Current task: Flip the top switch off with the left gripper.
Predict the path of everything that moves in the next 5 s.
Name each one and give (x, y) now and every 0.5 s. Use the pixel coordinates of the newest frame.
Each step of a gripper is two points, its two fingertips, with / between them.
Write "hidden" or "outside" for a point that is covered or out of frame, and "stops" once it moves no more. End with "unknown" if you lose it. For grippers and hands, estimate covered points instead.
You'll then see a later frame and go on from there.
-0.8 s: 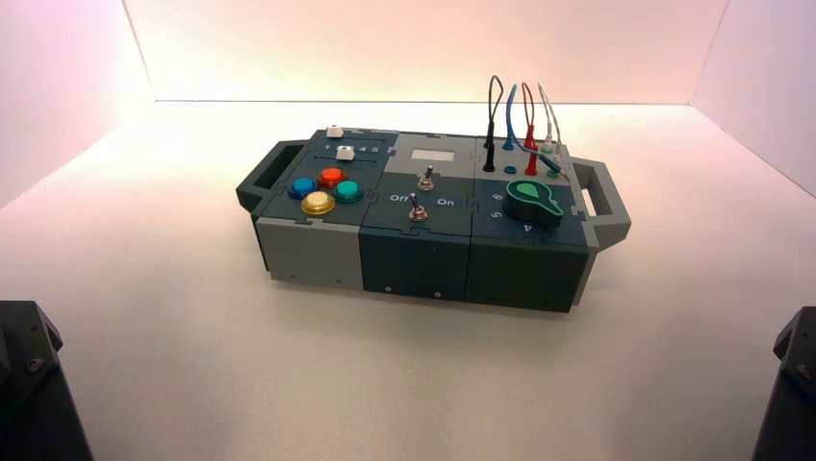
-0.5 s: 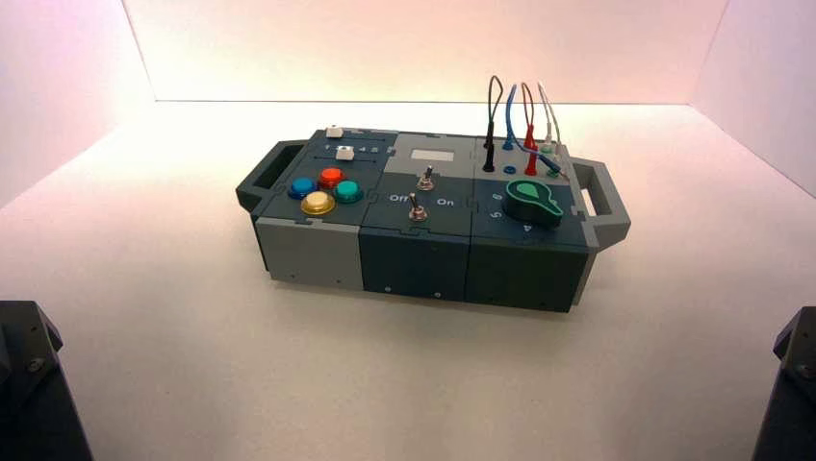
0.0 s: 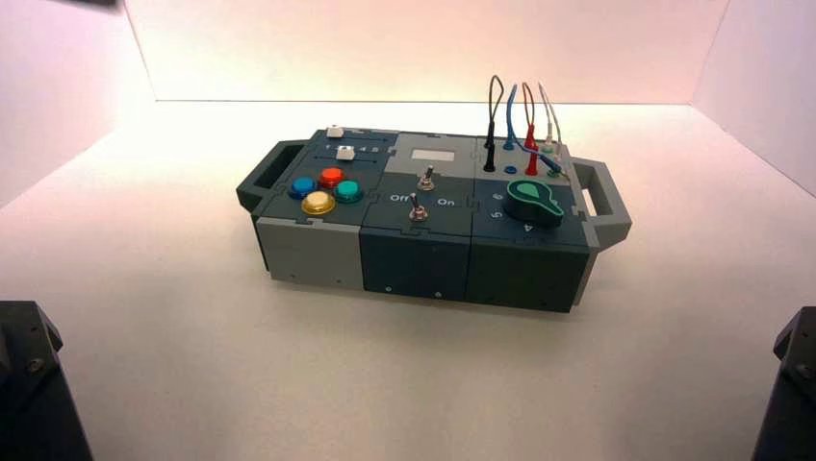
left gripper: (114, 9)/(120, 6) outside (255, 32)/(261, 28) (261, 23)/(267, 20) (300, 52)/(307, 50) (378, 83)/(386, 81) (435, 122)/(443, 121) (461, 171)/(468, 169) (451, 174)/(459, 173) (442, 167)/(450, 167) (433, 181)/(441, 181)
right gripper: outside (675, 46)/(678, 52) (620, 102)/(625, 106) (590, 169)/(596, 172) (583, 193)/(589, 195) stops

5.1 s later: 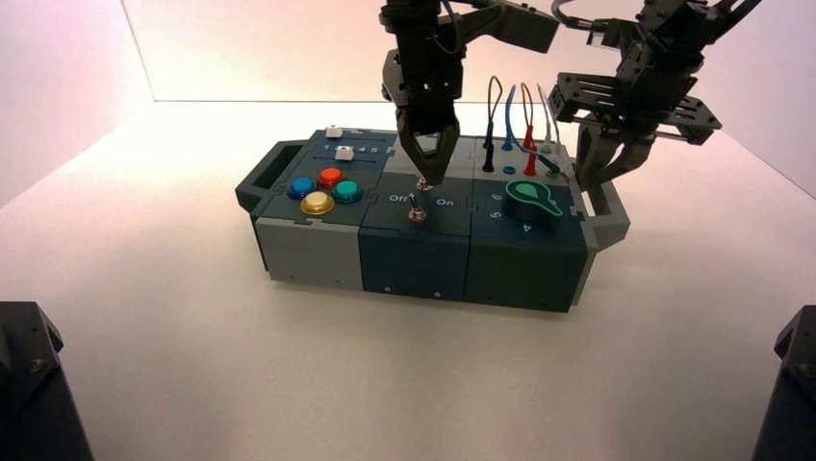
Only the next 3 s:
left gripper: (431, 185)/(439, 185) (430, 185)/(437, 185) (444, 179)/(451, 179) (448, 180)/(455, 180) (437, 174)/(445, 174) (434, 178)/(442, 178) (419, 185)/(426, 185)

